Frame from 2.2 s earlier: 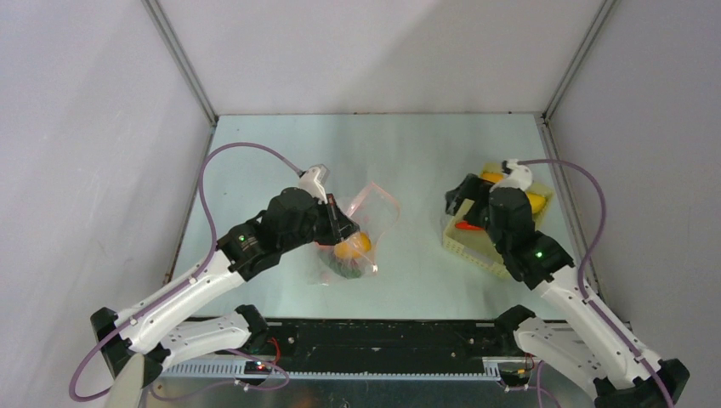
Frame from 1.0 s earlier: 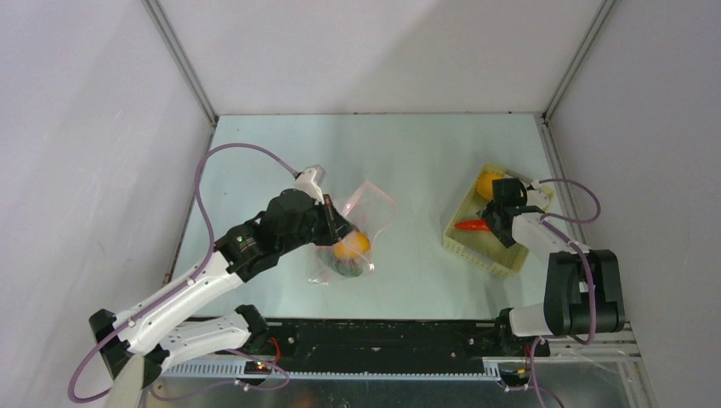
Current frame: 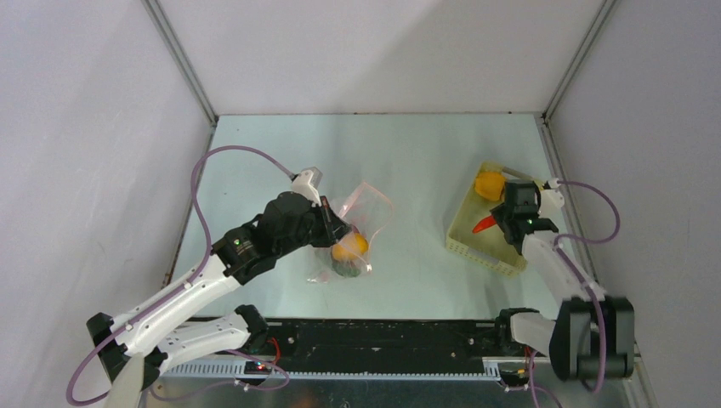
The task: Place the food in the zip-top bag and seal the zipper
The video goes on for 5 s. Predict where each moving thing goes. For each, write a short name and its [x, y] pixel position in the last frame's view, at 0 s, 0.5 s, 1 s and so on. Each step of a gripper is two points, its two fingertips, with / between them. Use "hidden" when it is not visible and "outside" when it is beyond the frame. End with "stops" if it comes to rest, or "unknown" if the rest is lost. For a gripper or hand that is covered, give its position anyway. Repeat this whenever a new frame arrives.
clear zip-top bag: [350, 233] [348, 235] [345, 236] [344, 237] [343, 238] [344, 237] [346, 234] [352, 217] [353, 222] stops
toy carrot: [493, 219] [437, 206] [377, 192] [361, 194] [362, 193] [362, 216] [363, 229] [367, 213] [368, 220] stops
green cucumber: [342, 266] [342, 266] [342, 266] [341, 266] [341, 266] [342, 265] [343, 263] [347, 250] [349, 254] stops
left gripper: [350, 228]/[348, 231] [351, 228]/[349, 231] [352, 228]/[350, 231] [351, 228]/[349, 231] [351, 227]/[348, 230] [350, 226]/[348, 229] [351, 223]/[348, 226] [353, 204]/[351, 208] [354, 210]/[351, 214] stops
right gripper: [493, 212]/[500, 224] [434, 208]/[445, 212] [371, 204]/[386, 198] [353, 207]/[370, 198] [351, 203]/[372, 196] [350, 197]/[381, 185] [364, 189]/[399, 178] [446, 193]/[468, 198] [482, 194]/[497, 202] [486, 180]/[499, 190] [488, 173]/[501, 185]

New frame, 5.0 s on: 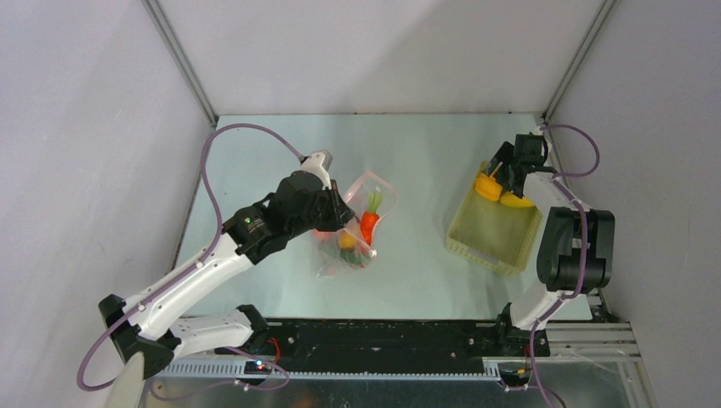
orange-yellow bell pepper: [488, 187] [487, 190] [484, 193] [478, 194] [479, 196] [494, 187] [466, 175] [380, 201] [373, 199] [370, 204] [366, 210]
right gripper: [488, 172]/[501, 185] [487, 172]/[503, 189] [484, 178]/[502, 196] [481, 185]/[496, 199] [485, 189]/[494, 201] [498, 183]/[507, 197] [472, 175]/[485, 193] [387, 201]/[398, 208] [377, 200]/[389, 210] [367, 204]/[380, 215] [362, 212]/[377, 220]

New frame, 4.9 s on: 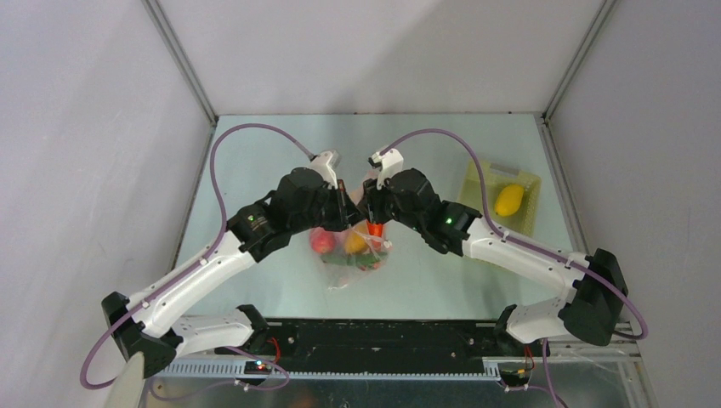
orange-yellow bell pepper: [367, 210] [358, 215] [340, 224] [336, 228] [341, 229] [344, 229] [345, 230] [344, 231] [345, 234] stops
yellow mango: [509, 200] [509, 200] [509, 200] [509, 200] [509, 200] [509, 200] [508, 199] [508, 177] [458, 171] [394, 185] [387, 193]
green cucumber: [348, 259] [346, 259] [348, 258] [356, 256] [362, 255] [364, 255] [364, 255] [363, 256] [362, 259] stops
right gripper: [360, 207]/[373, 220] [386, 209]/[404, 213] [438, 187]/[458, 195] [476, 192]/[494, 204] [491, 195]/[510, 209] [490, 193]/[521, 214] [492, 193]/[522, 214] [495, 177]/[512, 194] [446, 177]/[460, 195] [384, 195]/[403, 213] [378, 204]/[397, 222]

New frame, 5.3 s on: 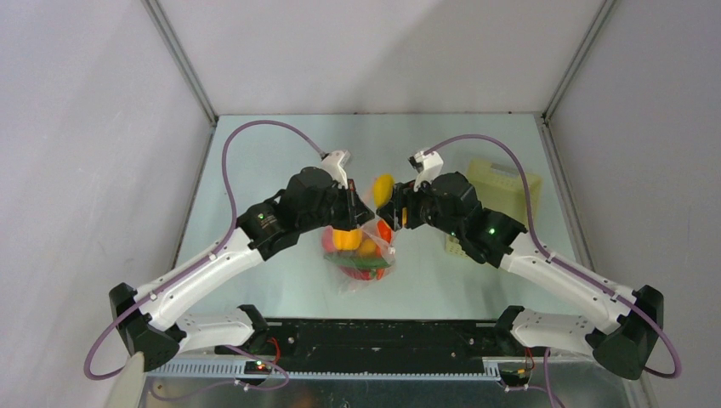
clear zip-top bag: [360, 240] [360, 240] [360, 238] [356, 232] [348, 225] [345, 226] [345, 229] [350, 234] [358, 237] [374, 245] [384, 254]
toy carrot: [384, 233] [384, 234] [381, 234] [373, 226] [363, 214] [360, 216] [360, 219] [366, 226] [375, 232] [384, 236] [389, 239]
orange-yellow bell pepper: [347, 238] [346, 237] [345, 237] [338, 235] [326, 233] [323, 235] [324, 238] [329, 241] [338, 243] [360, 259] [375, 277]
yellow mango: [386, 198] [383, 213] [375, 233] [363, 236] [352, 228] [350, 230] [352, 233] [355, 240] [360, 245] [376, 250] [388, 256]
orange oval fruit: [366, 247] [367, 246] [366, 245] [361, 242] [352, 237] [350, 238] [351, 241] [356, 246] [365, 250] [383, 254] [396, 258]
green cucumber: [358, 260] [358, 260] [358, 260] [356, 257] [351, 251] [348, 254] [349, 258] [355, 264] [365, 268] [392, 264] [414, 260]
red apple: [333, 241] [333, 241] [332, 240] [327, 240] [318, 240] [315, 243] [317, 247] [324, 253] [334, 257] [363, 272] [388, 286]
left gripper: [374, 214]/[372, 218] [373, 214]/[371, 217] [373, 213]/[371, 216] [363, 208]/[361, 213] [348, 201]/[344, 206] [347, 202]/[344, 208] [347, 204]/[344, 210] [348, 208]/[344, 215] [353, 212]/[343, 224] [355, 203]/[354, 230] [364, 191]/[381, 230]
right gripper: [377, 210]/[397, 227] [377, 214]/[393, 232] [376, 215]/[391, 234] [380, 230]/[397, 230] [384, 255]/[402, 223] [376, 247]/[390, 221] [370, 237]/[378, 220] [375, 235]/[382, 225] [382, 232]/[388, 228] [389, 226]/[393, 221] [392, 221]/[396, 216]

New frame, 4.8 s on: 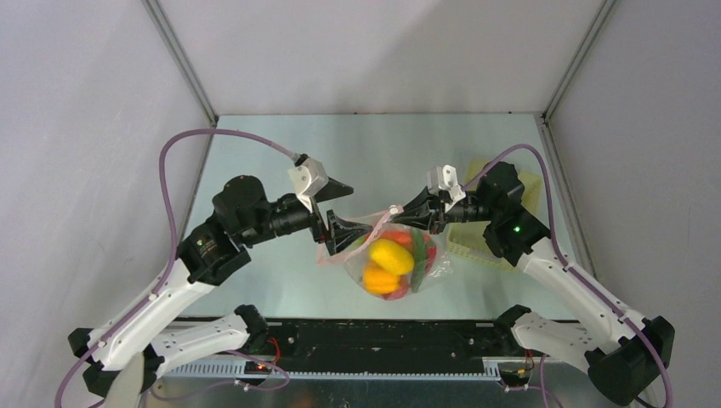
clear zip-top bag: [388, 254] [380, 254] [379, 254] [380, 255] [380, 256] [380, 256] [380, 256] [381, 257] [386, 255] [392, 249] [397, 241]
orange-yellow bell pepper: [381, 278] [367, 274] [367, 275] [368, 276] [368, 277] [367, 277] [368, 276] [368, 275] [370, 273] [381, 272] [400, 272]
orange oval fruit: [399, 258] [393, 258] [393, 259] [393, 260] [393, 261] [393, 261] [393, 261] [393, 260] [395, 259] [401, 254] [412, 244]
green cucumber: [418, 259] [409, 262] [409, 263] [409, 263] [410, 264] [410, 264] [410, 264] [409, 265] [411, 267] [419, 256] [429, 237]
red apple: [394, 287] [379, 283] [379, 284] [380, 285] [381, 285] [381, 285] [381, 285] [381, 284] [382, 283] [391, 280] [406, 279]
left gripper: [353, 189]/[372, 229] [380, 194]/[393, 231] [391, 201]/[397, 225] [399, 211]/[400, 223] [398, 211]/[401, 221] [397, 210]/[401, 221] [396, 215]/[399, 223] [393, 215]/[395, 223] [377, 225]/[378, 229] [369, 231]/[369, 234] [347, 245]/[346, 248]
right gripper: [392, 220]/[397, 214] [391, 223]/[395, 218] [392, 224]/[397, 219] [394, 227]/[399, 221] [392, 230]/[397, 225] [390, 231]/[395, 226] [390, 230]/[395, 225] [391, 227]/[397, 222] [394, 223]/[398, 219] [402, 214]/[406, 211] [412, 199]/[416, 196]

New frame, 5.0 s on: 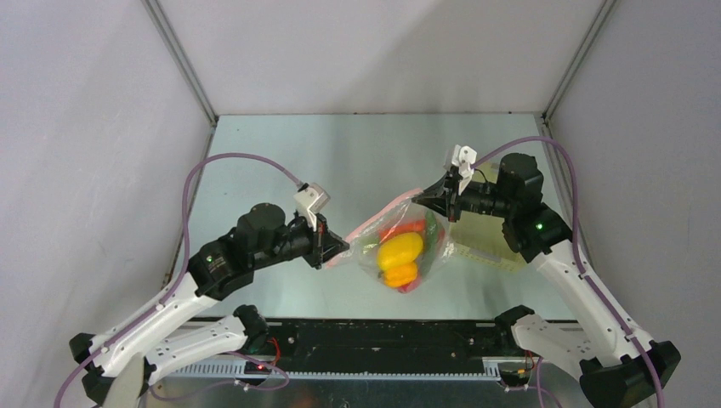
clear zip-top bag: [397, 241] [397, 236] [380, 233] [341, 236] stops
toy carrot: [398, 231] [400, 225] [392, 229] [342, 253] stops
orange-yellow bell pepper: [400, 273] [401, 266] [387, 263] [348, 236] [333, 240] stops
yellow mango: [400, 249] [402, 242] [381, 238] [330, 226] [317, 230] stops
orange oval fruit: [412, 245] [413, 239] [399, 242] [363, 234] stops
green cucumber: [429, 238] [430, 230] [409, 234] [370, 224] [363, 222] stops
red apple: [406, 280] [406, 274] [400, 277] [377, 249] [374, 256] stops
left gripper: [348, 245]/[347, 248] [335, 256]/[334, 259] [318, 256]/[316, 260] [284, 221]/[302, 254] [277, 196]/[298, 231] [258, 180]/[286, 213] [243, 184]/[275, 211] [238, 184]/[273, 207] [223, 196]/[260, 214] [231, 191]/[267, 212] [234, 186]/[270, 207]
right gripper: [412, 200]/[416, 196] [416, 192]/[419, 188] [399, 191]/[405, 178] [402, 180]/[429, 158] [492, 206]/[512, 220] [506, 220]/[523, 234] [507, 222]/[524, 235] [483, 218]/[501, 229] [460, 224]/[478, 233] [479, 224]/[496, 234] [501, 224]/[518, 238]

